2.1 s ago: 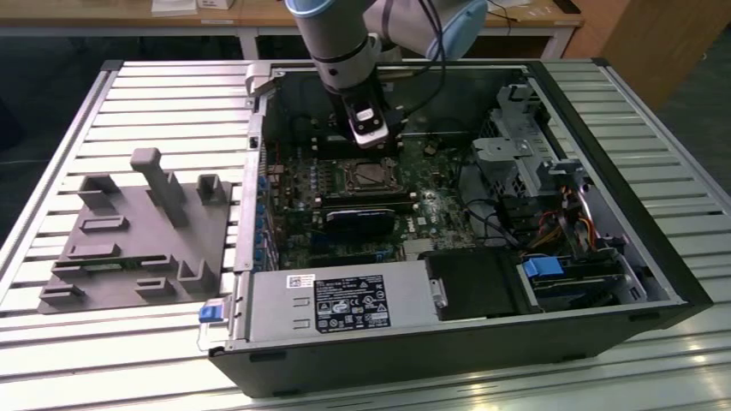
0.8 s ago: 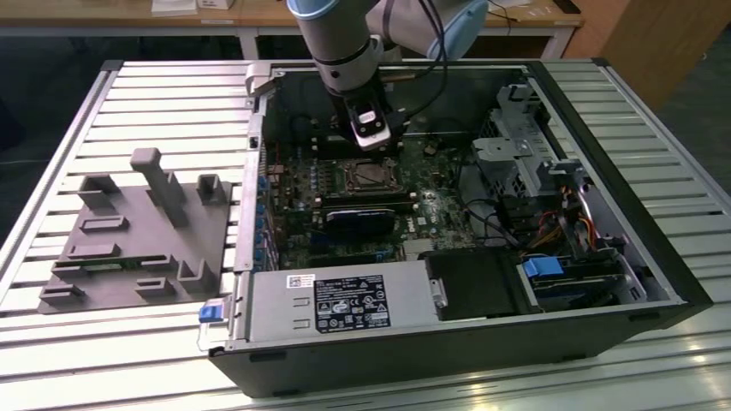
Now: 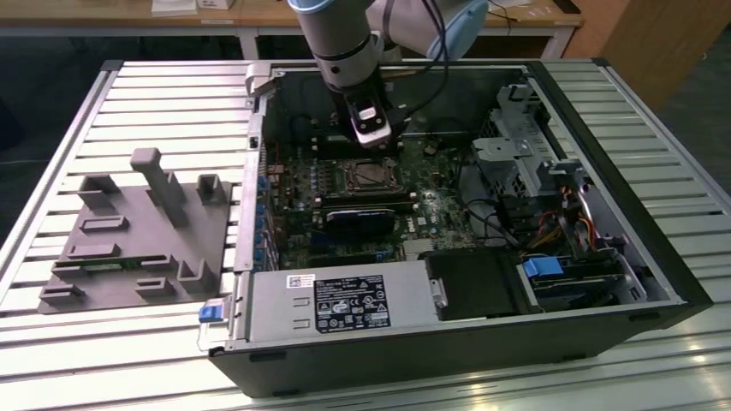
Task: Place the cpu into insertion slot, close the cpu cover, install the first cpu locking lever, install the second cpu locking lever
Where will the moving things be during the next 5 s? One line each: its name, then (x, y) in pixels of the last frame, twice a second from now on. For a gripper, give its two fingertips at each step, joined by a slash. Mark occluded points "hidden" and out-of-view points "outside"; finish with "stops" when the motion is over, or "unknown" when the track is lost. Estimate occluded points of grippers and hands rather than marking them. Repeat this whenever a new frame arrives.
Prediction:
gripper: (381, 155)/(381, 155) (382, 150)/(382, 150) (382, 147)/(382, 147) (382, 147)/(382, 147) (374, 150)/(374, 150) (370, 152)/(370, 152) (370, 154)/(370, 154) (371, 157)/(371, 157) (372, 160)/(372, 160) (373, 164)/(373, 163) (373, 167)/(373, 167)

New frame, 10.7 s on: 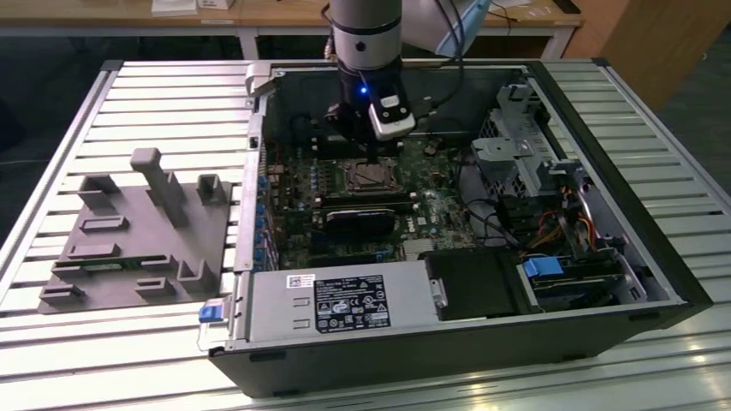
gripper: (375, 160)/(375, 160) (376, 166)/(376, 166) (377, 170)/(377, 170) (378, 175)/(378, 175) (378, 179)/(378, 179) (377, 180)/(377, 180) (371, 181)/(371, 181) (368, 185)/(368, 185) (365, 187)/(365, 187) stops

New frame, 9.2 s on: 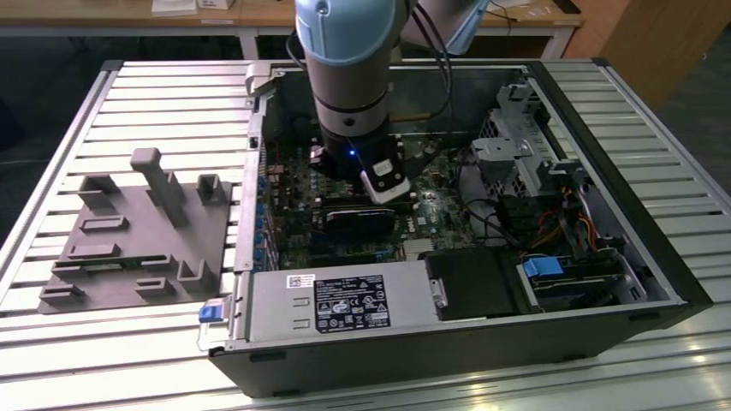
gripper: (360, 189)/(360, 189) (358, 189)/(358, 189) (356, 189)/(356, 189) (355, 189)/(355, 189) (353, 190)/(353, 190) (351, 191)/(350, 191) stops

